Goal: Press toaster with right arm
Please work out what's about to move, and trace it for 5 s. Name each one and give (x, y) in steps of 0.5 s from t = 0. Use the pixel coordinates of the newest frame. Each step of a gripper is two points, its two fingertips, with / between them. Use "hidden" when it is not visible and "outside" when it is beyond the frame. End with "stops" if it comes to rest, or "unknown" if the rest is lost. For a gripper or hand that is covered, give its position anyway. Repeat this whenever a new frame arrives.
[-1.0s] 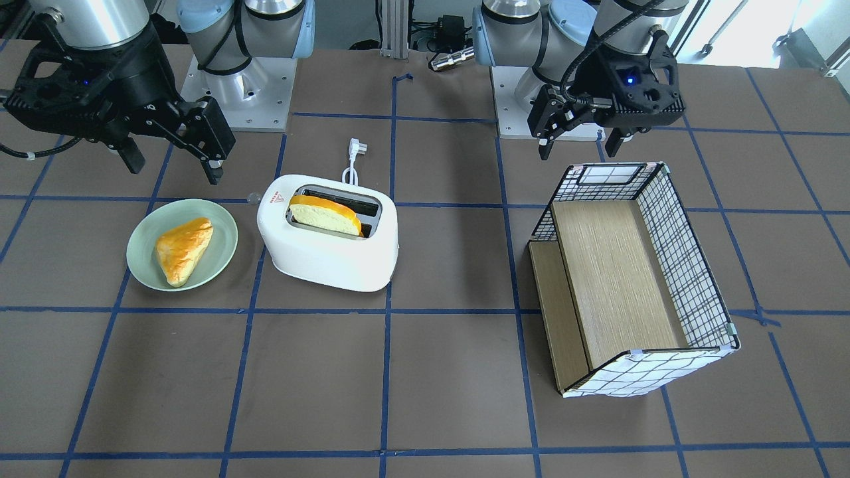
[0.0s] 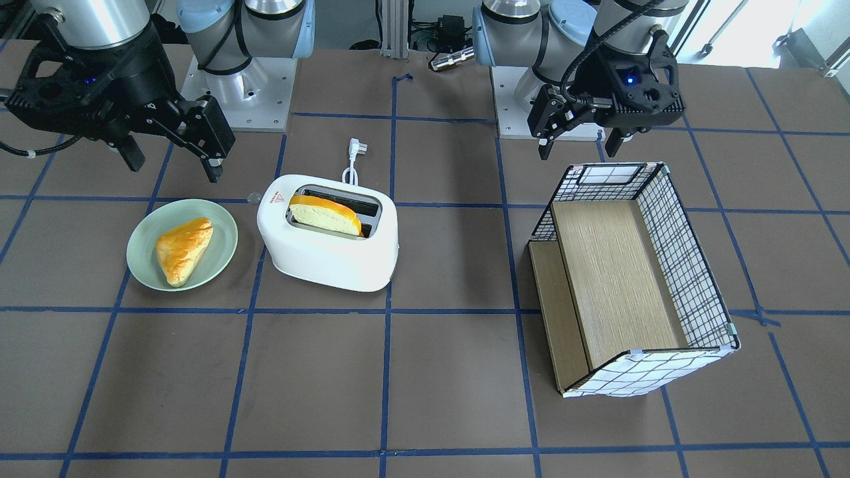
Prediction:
robot's right gripper: (218, 181)/(146, 170) (214, 175)/(153, 166) (204, 163)/(197, 162) (219, 161)/(218, 161) (228, 164)/(227, 164) (239, 178)/(239, 178) (254, 186)/(254, 186) (259, 193)/(259, 193) (256, 198)/(256, 198) (255, 205)/(255, 205) (257, 212)/(257, 212)

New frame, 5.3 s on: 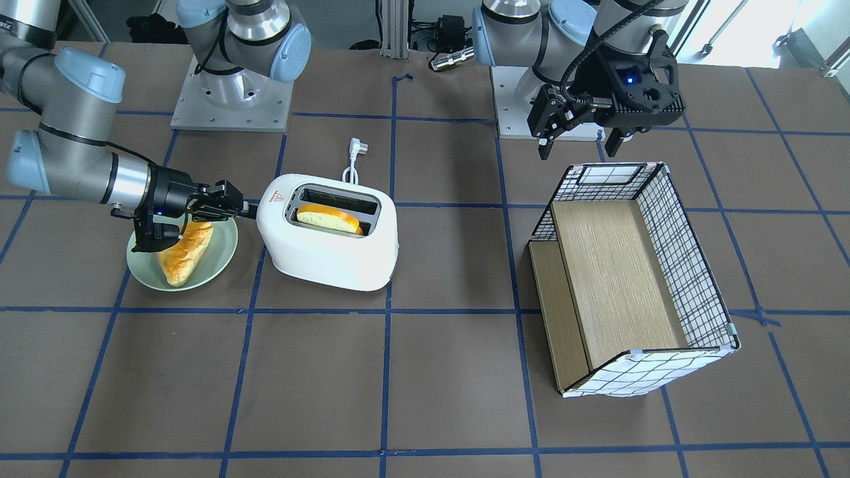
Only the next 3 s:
robot's right gripper: (260, 215)/(260, 215) (261, 216)/(261, 216) (237, 214)/(237, 214) (192, 200)/(192, 200) (189, 177)/(182, 176) (221, 179)/(181, 172) (242, 190)/(172, 180)

